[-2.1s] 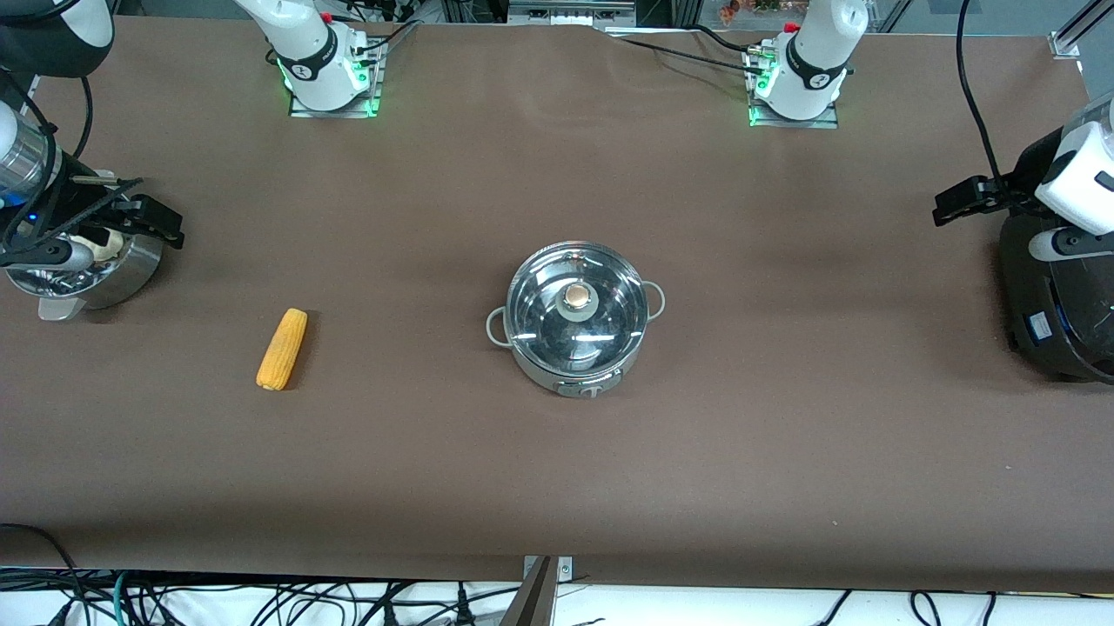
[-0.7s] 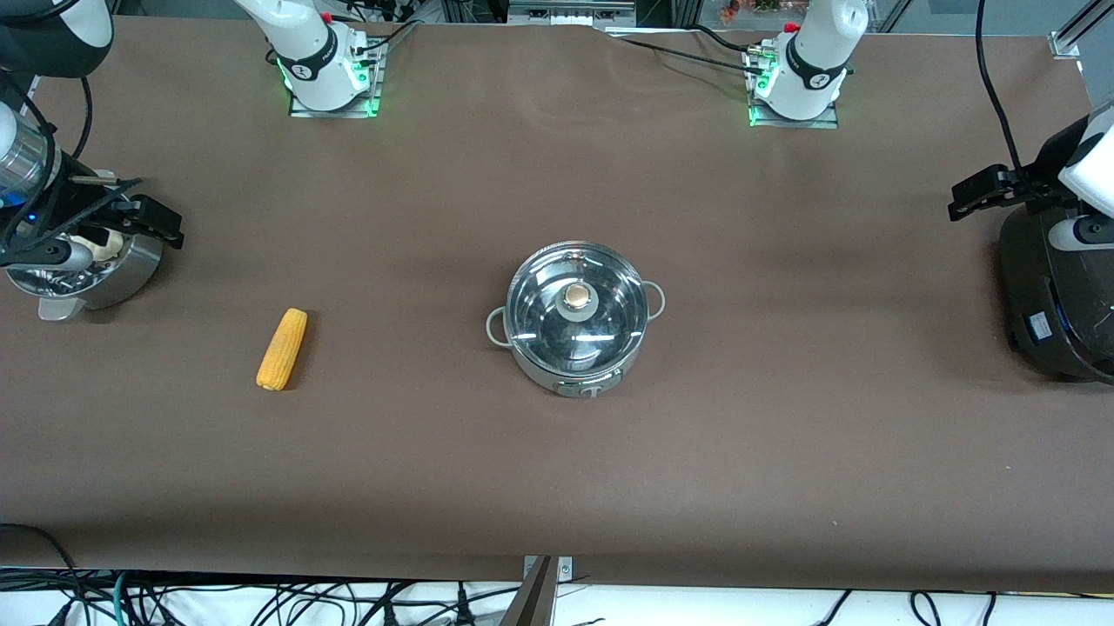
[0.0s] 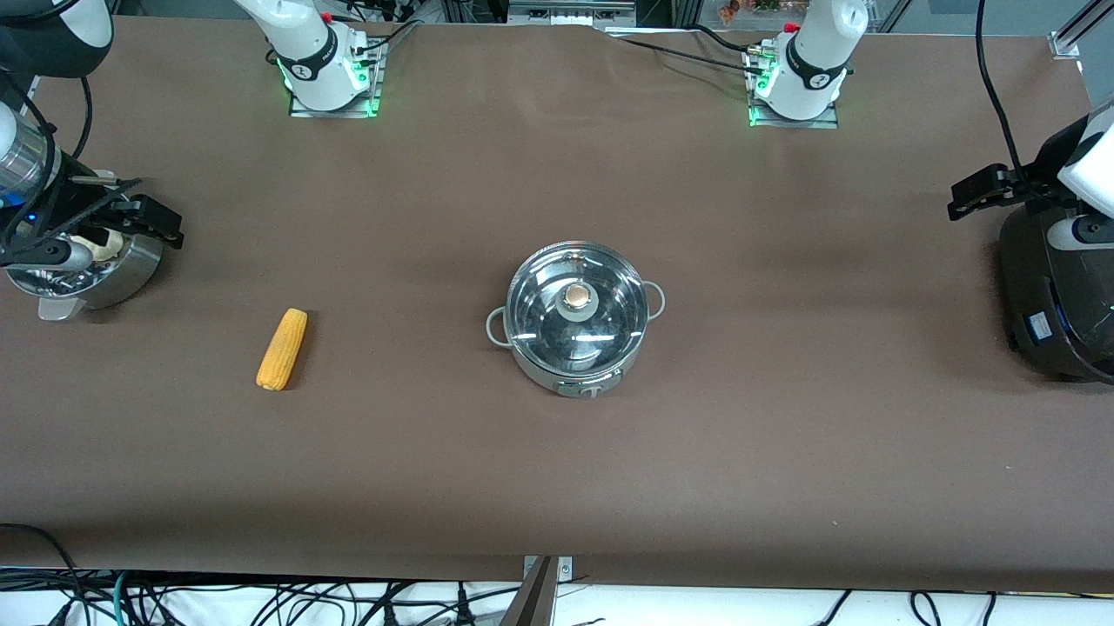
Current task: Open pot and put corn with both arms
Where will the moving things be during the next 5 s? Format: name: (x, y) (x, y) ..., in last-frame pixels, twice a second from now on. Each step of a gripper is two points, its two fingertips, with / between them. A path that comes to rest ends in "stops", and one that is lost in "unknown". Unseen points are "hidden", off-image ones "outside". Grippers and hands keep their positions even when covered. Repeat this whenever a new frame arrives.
robot's left gripper: (953, 212)/(1025, 209) (952, 211)/(1025, 208) (952, 211)/(1025, 208) (952, 211)/(1025, 208) (952, 210)/(1025, 207) (952, 210)/(1024, 207) (943, 216)/(1014, 214) (913, 220)/(983, 221) (806, 233)/(870, 233) (686, 257)/(745, 247) (591, 281)/(644, 263)
robot's right gripper: (109, 240)/(177, 243) (108, 240)/(176, 243) (108, 240)/(176, 243) (105, 240)/(173, 243) (122, 252)/(187, 254) (155, 306)/(212, 308) (199, 352)/(248, 355) (231, 354)/(277, 360) (241, 348)/(286, 353) (251, 346)/(297, 348) (257, 345)/(302, 348)

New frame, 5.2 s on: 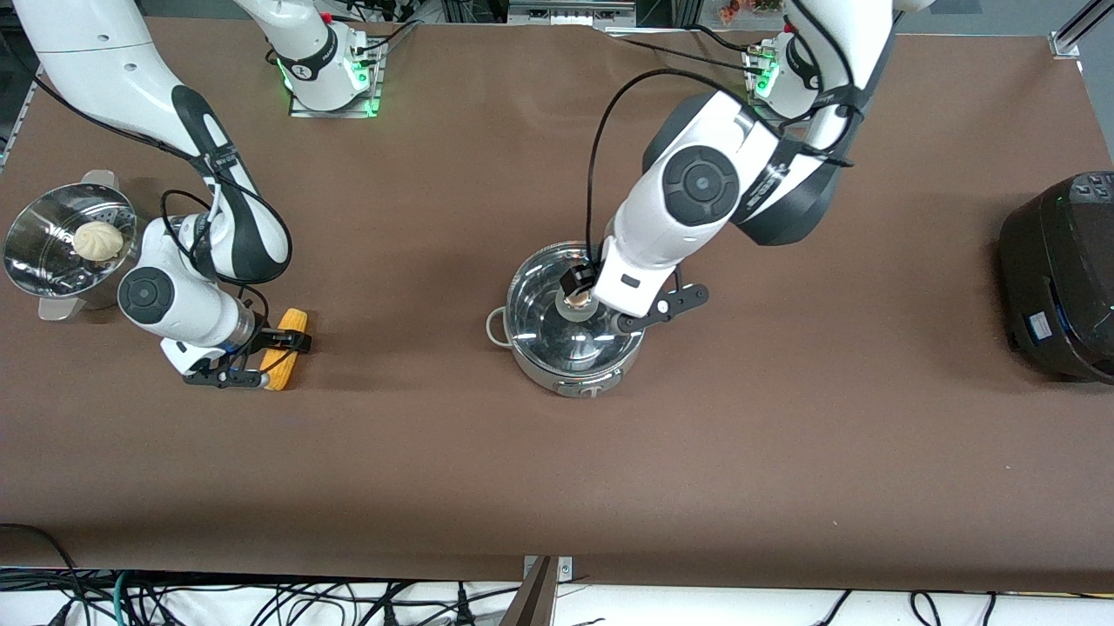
yellow corn cob: (282, 349) (282, 349) (283, 349) (272, 345) (244, 334) (238, 314) (233, 294) (363, 272) (509, 269) (555, 291) (561, 315)
glass pot lid with knob: (576, 308) (576, 308) (576, 308) (576, 308) (586, 309) (646, 316) (706, 322) (785, 317) (823, 317) (828, 319) (838, 323)
robot's left gripper: (577, 287)/(629, 268) (552, 296)/(602, 277) (555, 301)/(600, 284) (560, 299)/(586, 289) (561, 299)/(586, 289) (585, 300)/(612, 288) (682, 311)/(711, 302) (790, 301)/(818, 300) (820, 307)/(845, 309) (826, 308)/(850, 311) (843, 312)/(866, 316)
robot's right gripper: (257, 345)/(302, 348) (258, 348)/(303, 351) (267, 350)/(300, 352) (271, 348)/(293, 349) (227, 335)/(246, 336) (172, 301)/(194, 302) (203, 295)/(224, 295) (360, 273)/(381, 273) (502, 273)/(523, 269) (543, 296)/(562, 292) (560, 317)/(578, 315)

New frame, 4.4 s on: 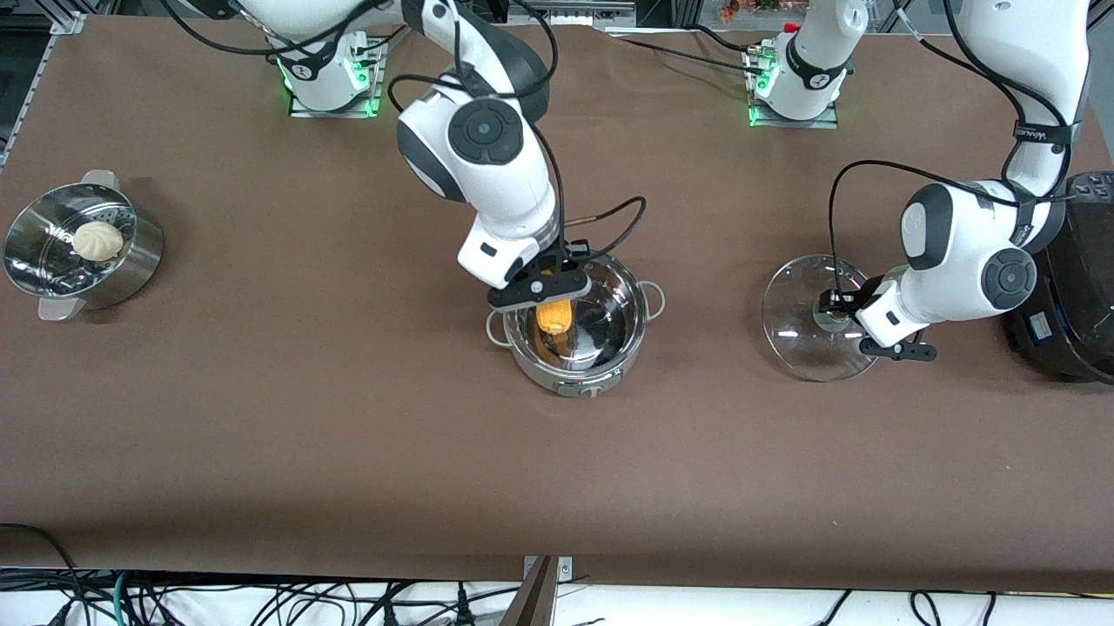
yellow corn cob: (554, 287) (560, 311) (563, 325) (561, 325) (559, 324) (562, 318) (564, 317) (561, 319) stops
robot's left gripper: (823, 307)/(847, 310) (843, 312)/(867, 316) (842, 311)/(865, 316) (832, 303)/(875, 311) (844, 290)/(889, 299) (886, 274)/(938, 284) (947, 218)/(1015, 222) (978, 186)/(1051, 176) (980, 196)/(1052, 179) (969, 195)/(1040, 180) (953, 203)/(1019, 191)
robot's right gripper: (541, 289)/(560, 285) (559, 314)/(577, 312) (556, 334)/(574, 332) (550, 340)/(567, 339) (552, 319)/(570, 317) (555, 314)/(573, 312) (558, 311)/(576, 310) (565, 314)/(583, 312) (555, 318)/(592, 314) (521, 310)/(574, 301) (344, 323)/(409, 314)

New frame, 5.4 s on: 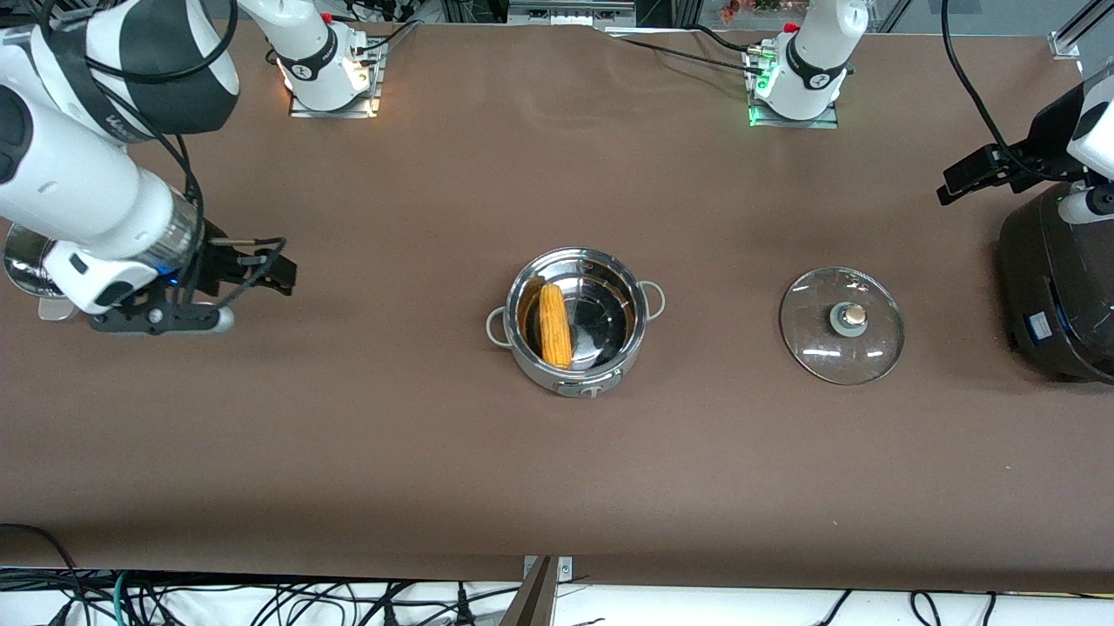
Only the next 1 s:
robot's right gripper: (217, 289)/(284, 289) (129, 241)/(193, 253) (87, 221)/(154, 224)

